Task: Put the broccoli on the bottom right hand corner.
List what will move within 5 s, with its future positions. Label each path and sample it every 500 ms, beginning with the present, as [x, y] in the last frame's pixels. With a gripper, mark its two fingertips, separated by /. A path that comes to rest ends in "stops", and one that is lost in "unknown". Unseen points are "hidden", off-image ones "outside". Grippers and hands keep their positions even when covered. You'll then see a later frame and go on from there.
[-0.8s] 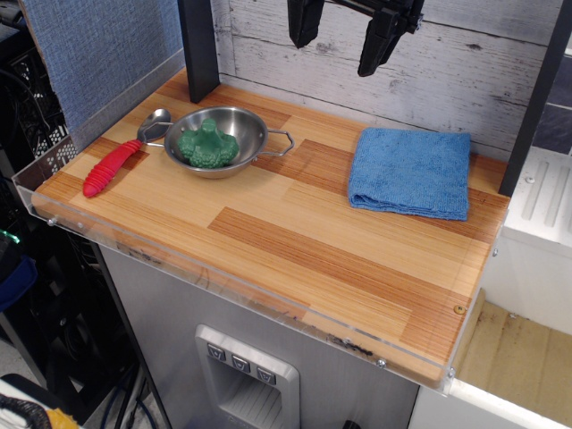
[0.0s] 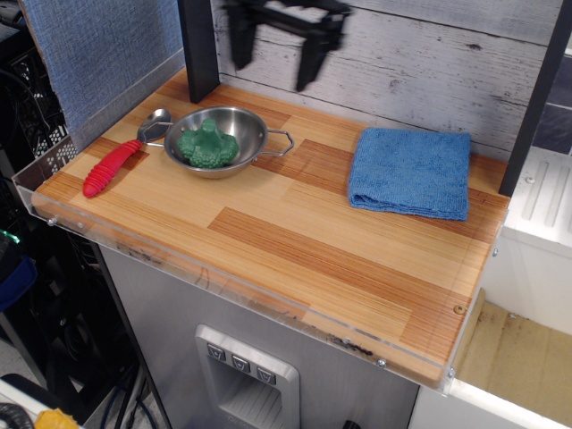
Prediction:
green toy broccoli: [208, 147] [208, 147] [208, 147] [208, 147] [207, 146] [204, 141] [222, 133] [275, 166] [345, 227] [387, 258] [367, 259]
black robot gripper: [240, 68]/[301, 89] [174, 90]/[230, 110] [161, 124]/[214, 147] [170, 130]/[223, 148] [180, 136]/[223, 147] [187, 133]/[212, 139] [204, 123]/[230, 130] [256, 153]/[285, 162] [326, 215]/[358, 227] [369, 245]/[402, 261] [341, 227]/[376, 242]

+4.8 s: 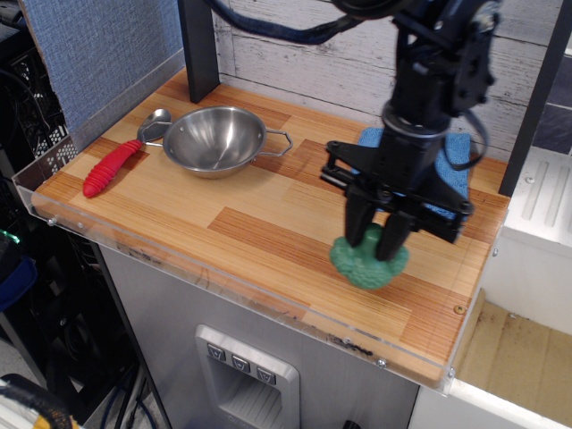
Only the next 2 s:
green toy broccoli: [369, 257] [365, 261] [361, 265] [357, 268] [356, 269]
black robot gripper: [353, 245]/[383, 259] [322, 200]/[366, 217] [290, 156]/[348, 175] [259, 111]/[330, 133] [249, 112]/[320, 131]

